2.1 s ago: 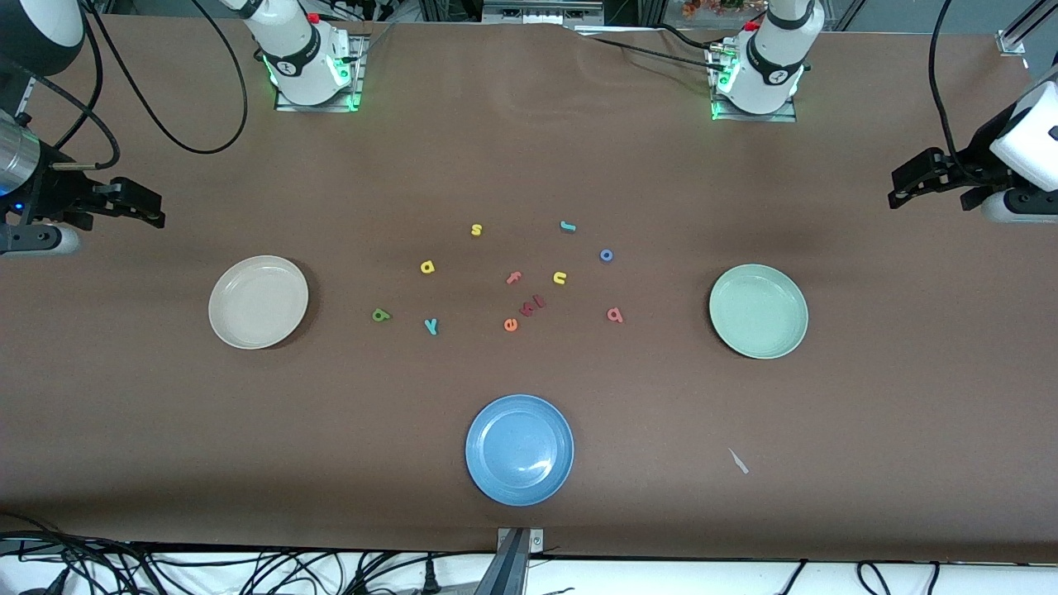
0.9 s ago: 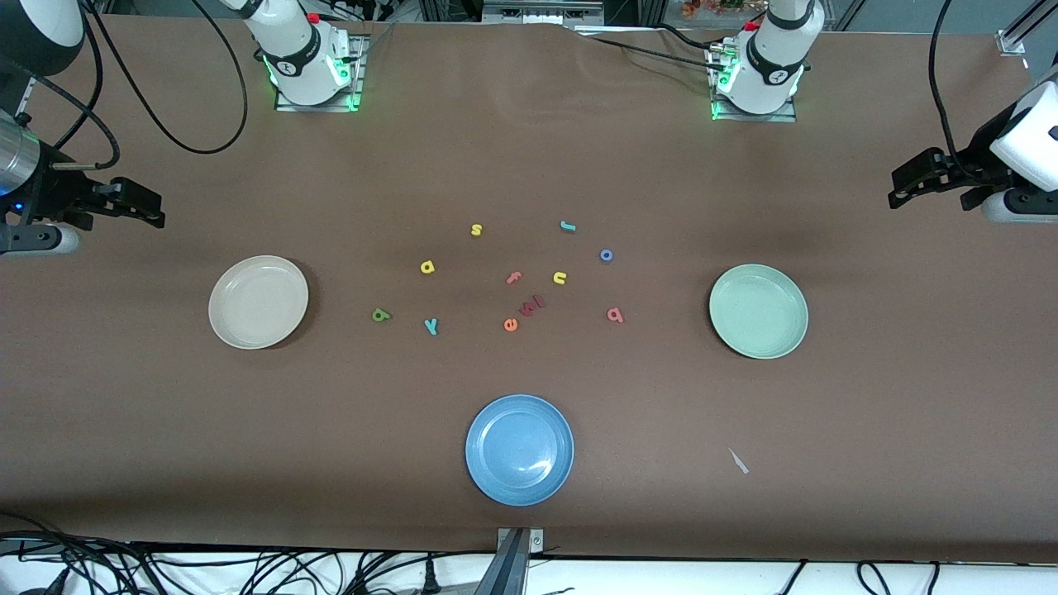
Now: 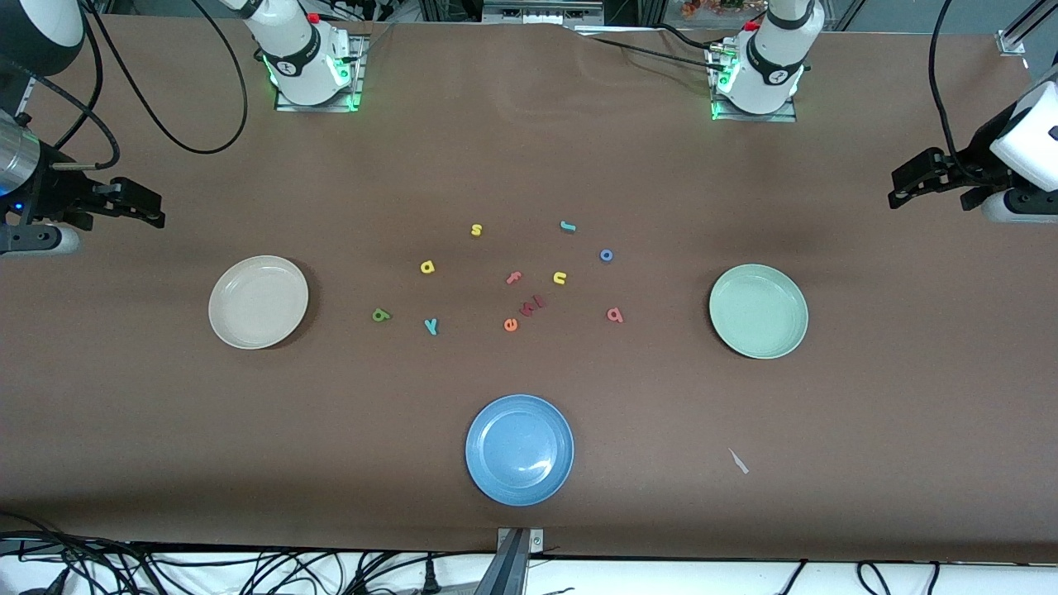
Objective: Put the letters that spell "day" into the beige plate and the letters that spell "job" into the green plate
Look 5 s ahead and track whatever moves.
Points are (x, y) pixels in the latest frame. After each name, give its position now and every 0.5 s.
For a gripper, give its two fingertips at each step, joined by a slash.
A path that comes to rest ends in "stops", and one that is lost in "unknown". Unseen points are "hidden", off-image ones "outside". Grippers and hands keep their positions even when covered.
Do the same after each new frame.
robot's left gripper: (893, 201)/(959, 203) (893, 201)/(959, 203) (887, 199)/(953, 200) (885, 199)/(951, 201) (882, 197)/(948, 199) (862, 185)/(927, 190) (811, 163)/(874, 175) (738, 159)/(794, 182) (661, 177)/(708, 205) (595, 194)/(628, 233) (573, 208)/(591, 250)
robot's right gripper: (94, 224)/(160, 222) (94, 224)/(160, 222) (94, 224)/(160, 222) (94, 224)/(160, 222) (138, 221)/(196, 214) (151, 224)/(208, 216) (209, 220)/(270, 213) (269, 246)/(324, 236) (307, 267)/(357, 257) (359, 302)/(406, 292) (389, 329)/(433, 319)

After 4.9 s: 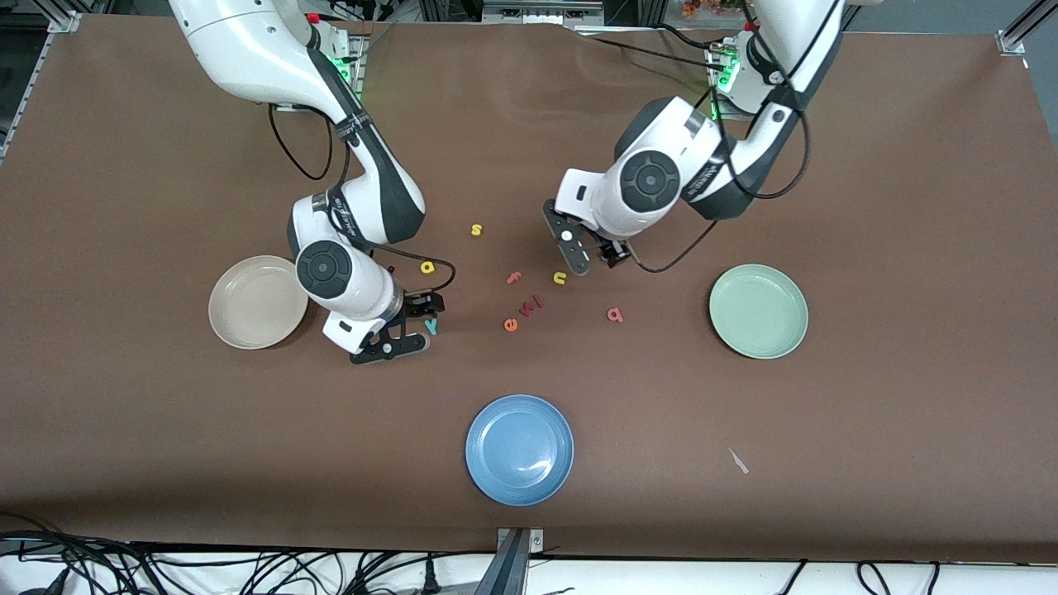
robot's left gripper: (580, 210)/(601, 252) (570, 206)/(581, 246) (576, 210)/(576, 245) (573, 217)/(570, 243) (572, 216)/(568, 237) (569, 220)/(565, 238) (568, 231)/(567, 234) (585, 242)/(584, 246) (639, 263)/(640, 267) (695, 287)/(698, 290) (732, 291)/(735, 293)
robot's right gripper: (387, 324)/(432, 314) (394, 334)/(436, 325) (409, 333)/(446, 324) (416, 332)/(440, 326) (423, 332)/(432, 329) (423, 332)/(430, 331) (370, 337)/(377, 336) (307, 331)/(314, 328) (253, 305)/(259, 302) (242, 307)/(266, 291) (284, 318)/(315, 284)

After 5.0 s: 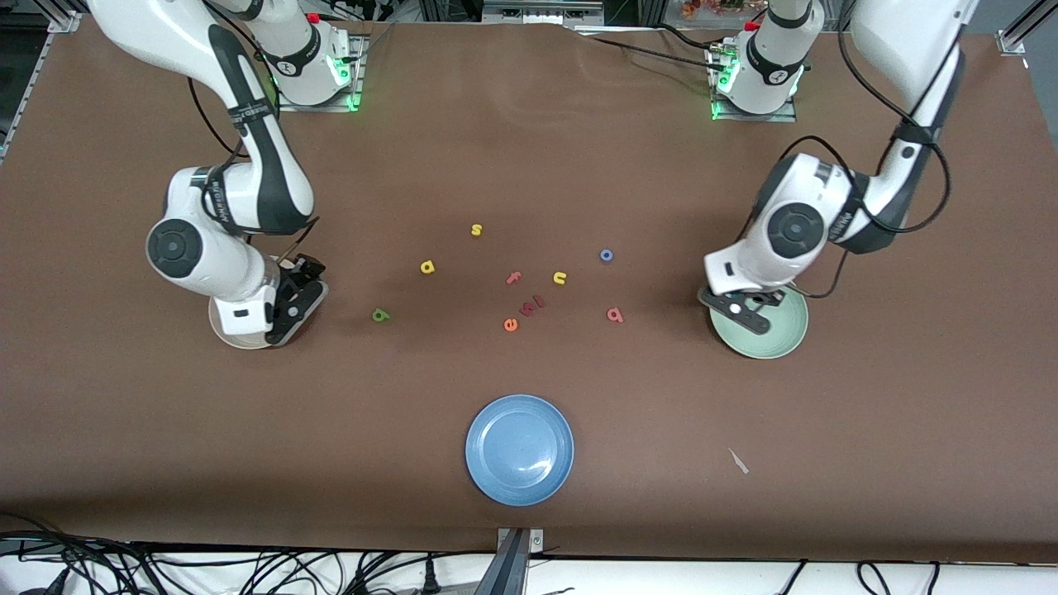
robot's left gripper: (737, 292)/(741, 294) (752, 292)/(756, 293) (752, 290)/(762, 292) (740, 296)/(782, 306) (699, 287)/(746, 293) (635, 264)/(682, 262) (595, 260)/(639, 252) (588, 253)/(626, 247) (594, 250)/(615, 246) (591, 256)/(612, 252) (595, 256)/(609, 254)
robot's right gripper: (288, 320)/(319, 284) (328, 338)/(350, 299) (359, 338)/(376, 299) (368, 338)/(382, 306) (375, 335)/(385, 310) (377, 332)/(385, 313) (379, 328)/(384, 316) (379, 328)/(384, 317) (320, 324)/(326, 312) (249, 313)/(258, 302) (227, 308)/(241, 293)

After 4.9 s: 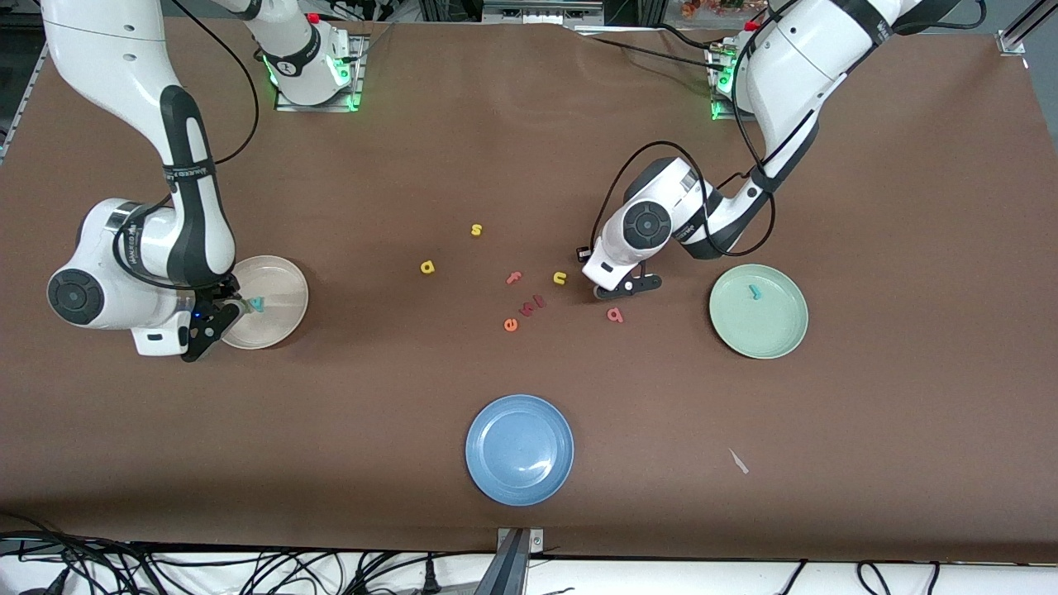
robot's left gripper: (593, 257)/(611, 253) (598, 256)/(608, 254) (622, 260)/(633, 257) (677, 287)/(689, 285) (748, 309)/(760, 308) (781, 313)/(793, 313) (774, 313)/(786, 313) (761, 315)/(803, 314) (770, 316)/(817, 316) (766, 318)/(817, 319) (712, 310)/(759, 305)
robot's right gripper: (225, 307)/(236, 296) (232, 307)/(263, 280) (271, 290)/(315, 278) (318, 276)/(360, 266) (393, 254)/(434, 247) (402, 263)/(440, 245) (404, 273)/(440, 252) (410, 273)/(433, 259) (414, 273)/(434, 261) (421, 271)/(433, 264) (422, 270)/(432, 263)

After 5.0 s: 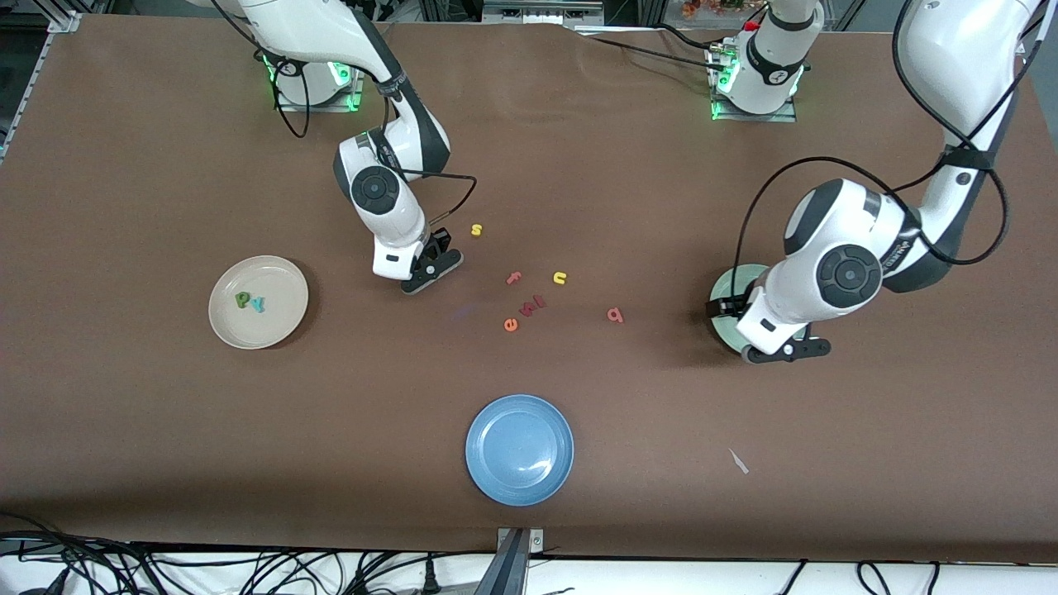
robot's left gripper: (716, 311)/(764, 305) (665, 312)/(710, 303) (615, 309)/(658, 300) (594, 308)/(635, 300) (597, 316)/(630, 309) (602, 317)/(624, 311) (609, 317)/(619, 315) (635, 327)/(646, 324) (694, 336)/(705, 332) (730, 318)/(742, 315) (731, 310)/(742, 307)
robot's right gripper: (422, 270)/(433, 263) (389, 277)/(401, 270) (307, 289)/(320, 283) (264, 289)/(277, 285) (248, 297)/(292, 284) (243, 291)/(291, 278) (240, 274)/(291, 262) (242, 273)/(294, 260) (200, 276)/(255, 261) (129, 265)/(192, 255) (93, 239)/(158, 231)

